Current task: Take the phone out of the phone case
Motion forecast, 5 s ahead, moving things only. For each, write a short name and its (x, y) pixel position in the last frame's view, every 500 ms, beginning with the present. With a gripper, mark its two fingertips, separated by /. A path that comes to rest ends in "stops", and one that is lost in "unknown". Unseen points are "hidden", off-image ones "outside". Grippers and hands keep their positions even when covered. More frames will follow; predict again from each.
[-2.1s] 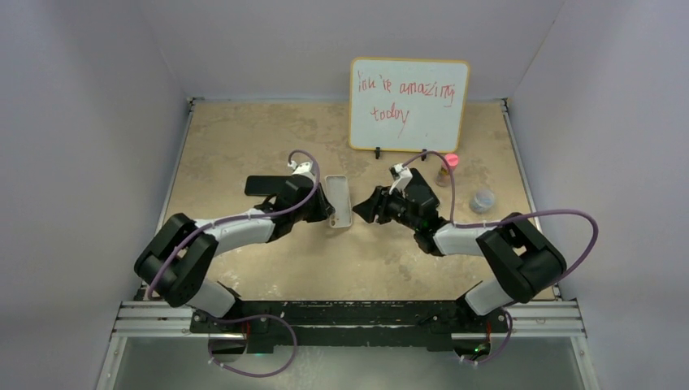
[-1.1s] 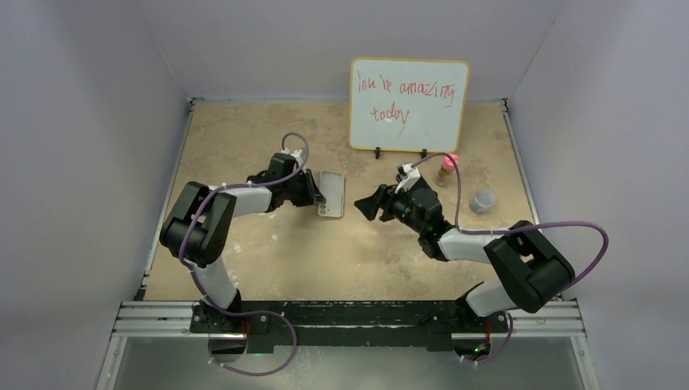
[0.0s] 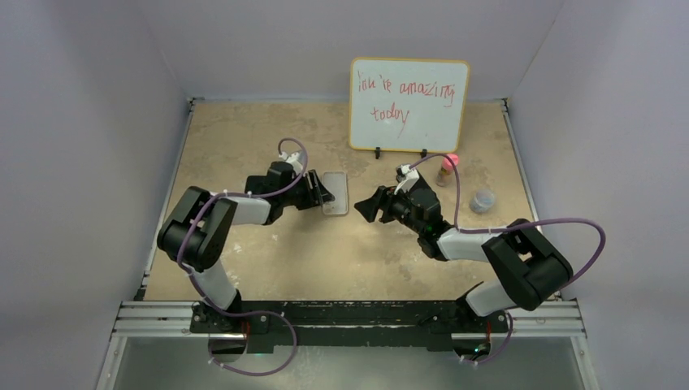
black phone with silver edge: (418, 190) (418, 190) (418, 190) (418, 190) (418, 190) (416, 190) (407, 190) (404, 190) (400, 200) (378, 219) (367, 238)
black phone case: (418, 190) (418, 190) (418, 190) (418, 190) (418, 190) (416, 190) (407, 190) (404, 190) (400, 200) (378, 219) (367, 238)
robot's left gripper: (322, 200)/(333, 198) (304, 195)/(320, 193) (255, 175)/(283, 173) (225, 184)/(262, 185) (217, 188)/(255, 187) (217, 188)/(255, 187) (218, 188)/(255, 187) (222, 189)/(258, 189) (262, 192)/(291, 196) (311, 218)/(333, 218) (336, 227)/(354, 224)
robot's right gripper: (356, 204)/(372, 200) (361, 198)/(384, 192) (388, 185)/(418, 178) (413, 188)/(442, 186) (412, 194)/(440, 194) (404, 196)/(430, 195) (394, 199)/(421, 195) (395, 193)/(418, 190) (387, 204)/(409, 201) (365, 223)/(384, 222) (357, 240)/(373, 239)

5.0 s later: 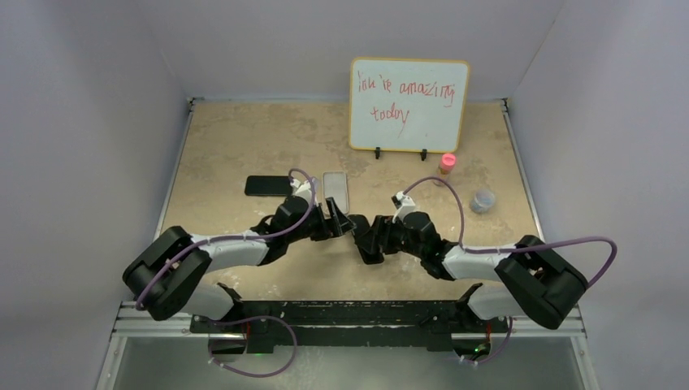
black phone with silver edge: (366, 239) (363, 240) (341, 228) (334, 218) (332, 206) (329, 202) (330, 201) (334, 202) (334, 205) (333, 210) (334, 219)
black phone case: (366, 239) (363, 240) (341, 228) (334, 218) (332, 206) (329, 202) (330, 201) (334, 202) (334, 205) (333, 210) (334, 219)
robot's left gripper: (337, 228)/(355, 224) (354, 233)/(358, 232) (337, 216)/(338, 216) (324, 208)/(325, 207) (319, 197)/(320, 196) (317, 195)/(318, 194) (319, 195)/(319, 194) (323, 195)/(323, 194) (325, 198)/(326, 196) (325, 197)/(327, 197) (330, 205)/(331, 207)
robot's right gripper: (357, 241)/(373, 239) (354, 247)/(371, 243) (356, 241)/(371, 233) (352, 242)/(365, 235) (338, 239)/(347, 229) (334, 232)/(338, 227) (335, 231)/(337, 228) (339, 233)/(341, 229) (346, 228)/(347, 227) (351, 254)/(360, 231) (350, 264)/(356, 237)

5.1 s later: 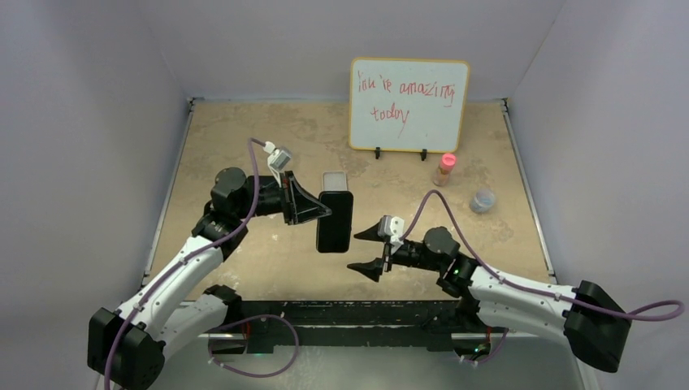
black phone with silver edge: (334, 221) (334, 226) (334, 230) (335, 228) (336, 223) (340, 222) (343, 225) (347, 231) (357, 237) (365, 246) (360, 256)
black phone case: (334, 221) (334, 226) (334, 230) (335, 228) (336, 223) (340, 222) (343, 225) (347, 229) (357, 228) (370, 226) (374, 223)
robot's left gripper: (330, 208)/(331, 209) (329, 212)/(330, 214) (331, 215)/(331, 218) (335, 213)/(335, 214) (333, 209)/(333, 210) (342, 210)/(343, 212) (344, 209)/(345, 210) (347, 219)/(348, 220) (355, 216)/(356, 217) (353, 236)/(362, 237) (346, 241)/(361, 244)
robot's right gripper: (347, 264)/(353, 237) (338, 264)/(339, 241) (335, 262)/(334, 255) (336, 258)/(335, 252) (343, 251)/(343, 247) (341, 252)/(341, 250) (342, 250)/(342, 247) (348, 232)/(349, 230) (356, 230)/(357, 228) (372, 234)/(373, 233) (376, 234)/(378, 234)

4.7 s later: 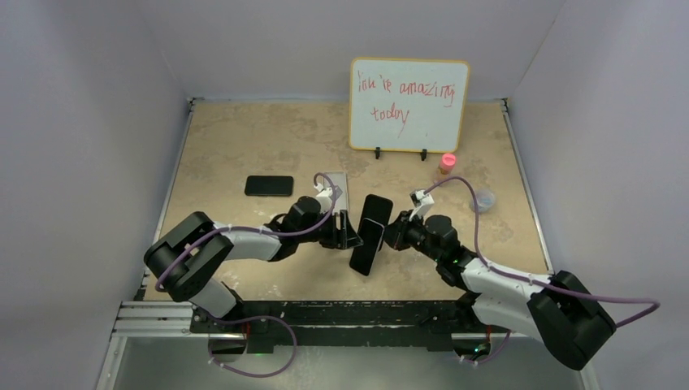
black phone with silver edge: (366, 247) (356, 262) (353, 267) (353, 267) (348, 264) (330, 253) (297, 234) (272, 214) stops
black phone case: (374, 222) (374, 224) (376, 225) (375, 225) (377, 224) (381, 220) (384, 218) (386, 217) (386, 218) (385, 219) (380, 212)
robot's left gripper: (349, 239)/(362, 242) (349, 241)/(366, 247) (348, 245)/(370, 257) (347, 251)/(371, 271) (349, 252)/(367, 267) (321, 239)/(343, 247) (278, 225)/(300, 215) (260, 221)/(275, 203) (259, 219)/(269, 198) stops
robot's right gripper: (376, 230)/(378, 230) (377, 234)/(378, 234) (378, 233)/(379, 233) (377, 233)/(379, 233) (377, 233)/(379, 233) (384, 228)/(386, 227) stops

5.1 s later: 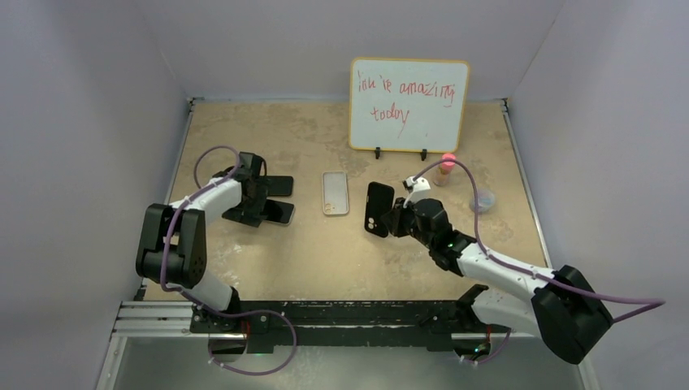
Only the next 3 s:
black phone case: (378, 209) (381, 191) (364, 185) (360, 191) stops
robot's left gripper: (258, 220)/(265, 194) (259, 220)/(264, 192) (258, 213)/(265, 185) (231, 205)/(250, 180) (206, 185)/(240, 171) (153, 198)/(194, 184) (162, 203)/(200, 188)
robot's right gripper: (383, 216)/(385, 216) (385, 198)/(387, 198) (369, 192)/(371, 192) (361, 196)/(372, 197) (384, 174)/(406, 174) (463, 168)/(500, 174) (472, 185)/(511, 191)

